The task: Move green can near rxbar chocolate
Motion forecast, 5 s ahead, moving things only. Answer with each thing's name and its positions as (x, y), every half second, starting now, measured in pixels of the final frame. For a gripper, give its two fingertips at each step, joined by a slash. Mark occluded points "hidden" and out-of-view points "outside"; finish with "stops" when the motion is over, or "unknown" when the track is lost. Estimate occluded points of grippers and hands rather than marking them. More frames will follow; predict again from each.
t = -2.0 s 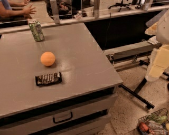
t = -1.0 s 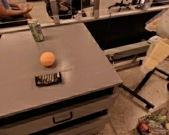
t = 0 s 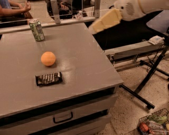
robot gripper: (90, 30)/(115, 4) (86, 26)/(111, 1) (81, 27)/(103, 3) (75, 31)/(93, 7) (69, 34)/(85, 10) (63, 36)/(78, 13) (57, 38)/(71, 16) (51, 36)/(66, 15) (44, 35)/(58, 16) (36, 35)/(52, 18) (32, 36)/(48, 21)

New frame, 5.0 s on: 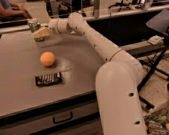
green soda can: (36, 30) (37, 30) (37, 29) (44, 25) (52, 25) (60, 28) (64, 32) (62, 40) (59, 48) (59, 52) (59, 57)
robot gripper: (32, 36)/(48, 21) (32, 34)/(42, 24) (31, 32)/(38, 25) (39, 27)/(46, 20) (46, 28)/(54, 20) (54, 32)/(62, 23) (59, 36)/(67, 26) (56, 44)/(65, 33) (53, 52)/(62, 41) (53, 57)/(62, 46) (53, 62)/(62, 51)

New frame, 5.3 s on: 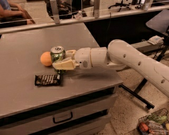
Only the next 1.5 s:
robot gripper: (53, 65)/(62, 54) (53, 69)/(63, 53) (57, 73)/(71, 50) (60, 76)/(79, 47)

